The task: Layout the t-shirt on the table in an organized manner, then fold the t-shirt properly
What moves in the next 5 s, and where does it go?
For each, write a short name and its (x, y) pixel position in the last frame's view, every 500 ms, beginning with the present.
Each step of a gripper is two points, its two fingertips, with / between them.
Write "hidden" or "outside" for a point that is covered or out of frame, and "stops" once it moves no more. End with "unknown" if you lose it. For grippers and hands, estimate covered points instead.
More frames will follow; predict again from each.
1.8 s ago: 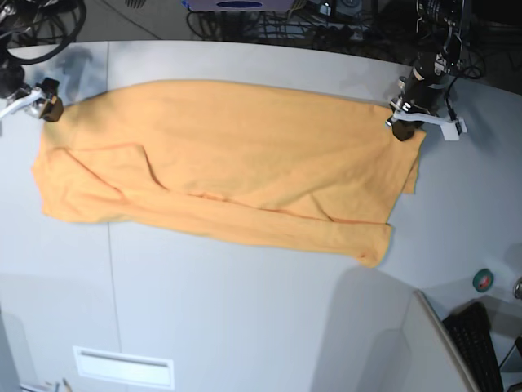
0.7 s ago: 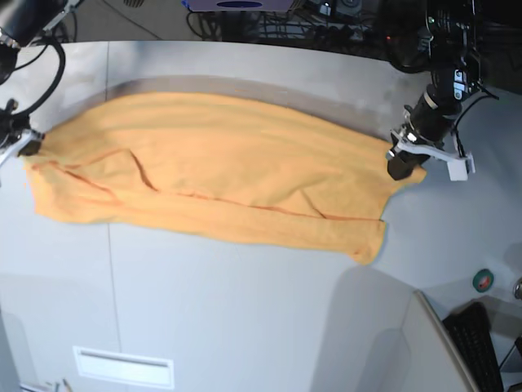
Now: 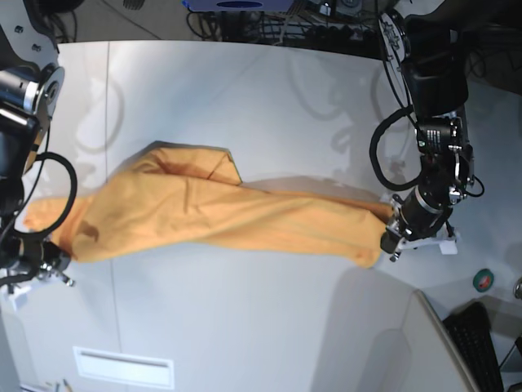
robot's left gripper: (389, 248)/(388, 248) (385, 238)/(363, 264) (416, 170)/(388, 196) (416, 152)/(405, 160) (420, 185)/(382, 196) (410, 197)/(383, 219) (407, 208)/(392, 223) (404, 216)/(390, 230) (402, 221)/(388, 236) (390, 223)/(386, 227) (391, 234)/(390, 235)
robot's right gripper: (63, 269)/(62, 269) (50, 280)/(26, 267) (124, 192)/(94, 190) (168, 175)/(138, 175) (161, 182)/(160, 182) (158, 180)/(157, 180) (158, 180)/(157, 180) (158, 181)/(157, 180) (158, 182)/(157, 182) (158, 182)/(157, 182) (151, 183)/(150, 183)

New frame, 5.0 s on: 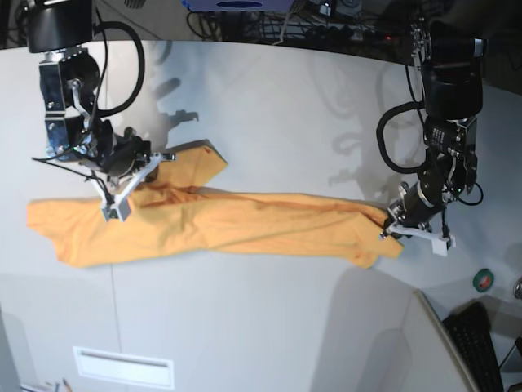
orange t-shirt: (199, 216) (220, 222) (224, 234) (175, 302) (117, 341) (136, 291) (161, 243) (165, 233) (164, 231) (159, 229) (159, 224)
robot's left gripper: (391, 234)/(390, 235) (417, 267)/(416, 267) (397, 286)/(396, 287) outside outside (354, 238)/(353, 239) (365, 188)/(364, 189) (367, 179)/(366, 179) (366, 174)/(365, 174) (363, 170)/(362, 170) (352, 166)/(351, 166)
robot's right gripper: (151, 183)/(150, 183) (105, 204)/(104, 204) (67, 225)/(66, 225) (1, 345)/(0, 344) outside (36, 187)/(35, 186) (61, 157)/(39, 152) (13, 137)/(13, 136) (46, 149)/(46, 149) (8, 149)/(8, 149) outside

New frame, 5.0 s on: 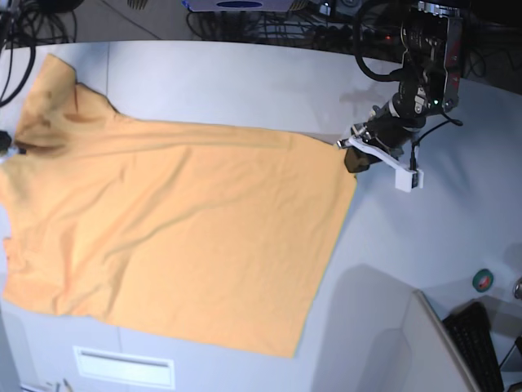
orange t-shirt: (159, 224) (159, 224) (159, 224) (155, 212) (155, 211) (155, 209) (155, 209) (158, 188) (164, 175) (164, 172) (162, 183)
robot's left gripper: (352, 166)/(351, 166) (350, 164)/(349, 164) (352, 164)/(350, 164) (352, 161)/(351, 161) (354, 155)/(353, 156) (355, 155)/(354, 156) (355, 155)/(354, 156) (353, 145)/(352, 145) (367, 114)/(366, 115) (361, 105)/(360, 105) (350, 165)/(349, 166)
robot's right gripper: outside (77, 129)/(76, 129) (89, 112)/(89, 112) (63, 119)/(62, 119) (39, 90)/(18, 81) (38, 94)/(24, 87) (43, 99)/(31, 93) (37, 91)/(36, 90) (19, 68)/(18, 68) (5, 85)/(5, 85) (3, 144)/(2, 144)

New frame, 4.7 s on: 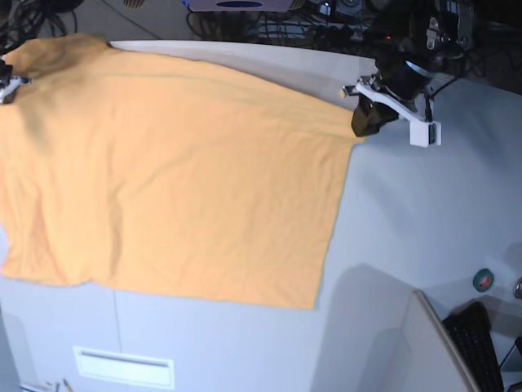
orange t-shirt: (162, 173) (162, 189) (163, 206) (163, 212) stops
robot's left gripper: (360, 133)/(359, 133) (351, 182)/(350, 182) (354, 213)/(353, 213) (337, 219)/(336, 220) (345, 218)/(335, 222) (355, 205)/(326, 215) (346, 223)/(346, 223) (383, 256)/(383, 256) (342, 208)/(341, 208) (337, 191)/(337, 191) (340, 188)/(340, 188)
robot's right gripper: (8, 108)/(8, 108) (2, 170)/(1, 170) (4, 198)/(3, 198) (13, 203)/(12, 203) (14, 203)/(8, 202) outside (4, 175)/(4, 175) (1, 163)/(1, 163) (3, 165)/(3, 165) (7, 159)/(7, 159) (6, 148)/(6, 148)

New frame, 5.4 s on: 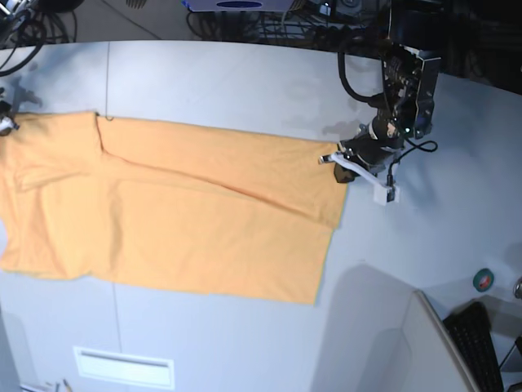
orange t-shirt: (163, 204) (169, 195) (175, 187) (180, 179) (183, 178) (183, 178) (183, 178) (182, 178) (179, 177) (170, 204) (167, 260)
robot's left gripper: (343, 171)/(343, 171) (370, 159)/(370, 159) (358, 157)/(358, 157) (371, 149)/(371, 149) (425, 127)/(425, 127) (412, 102)/(385, 122) (374, 122)/(349, 139) (374, 122)/(349, 139) (342, 128)/(341, 128) (336, 193)/(335, 194) (343, 323)/(341, 323)
robot's right gripper: (4, 134)/(4, 134) outside outside (2, 114)/(2, 114) outside (1, 101)/outside outside (8, 127)/outside (11, 115)/(10, 114) outside outside

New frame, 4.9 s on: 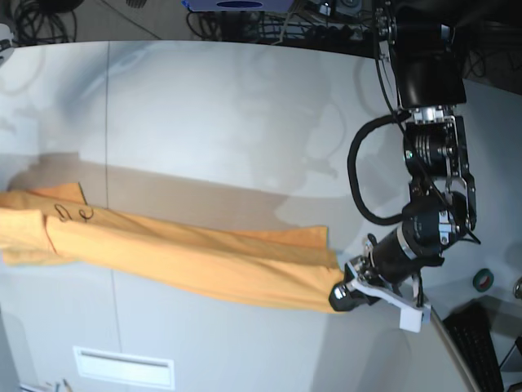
orange t-shirt: (167, 250) (167, 298) (143, 351) (151, 270) (170, 212) (182, 184) (196, 168) (197, 160) (194, 156) stops
robot's left gripper: (340, 304)/(339, 305) outside outside (339, 326)/(338, 327) (365, 167)/(363, 167) (373, 141)/(372, 142) (393, 123)/(392, 123) (393, 113)/(391, 113) (417, 105)/(387, 117) (403, 161)/(393, 165) (349, 155)/(349, 155)
robot's right gripper: outside outside outside outside (3, 120)/(3, 119) (10, 97)/(9, 96) (19, 79)/(18, 79) (22, 73)/(21, 72) (20, 78)/(5, 70) outside (17, 213)/outside

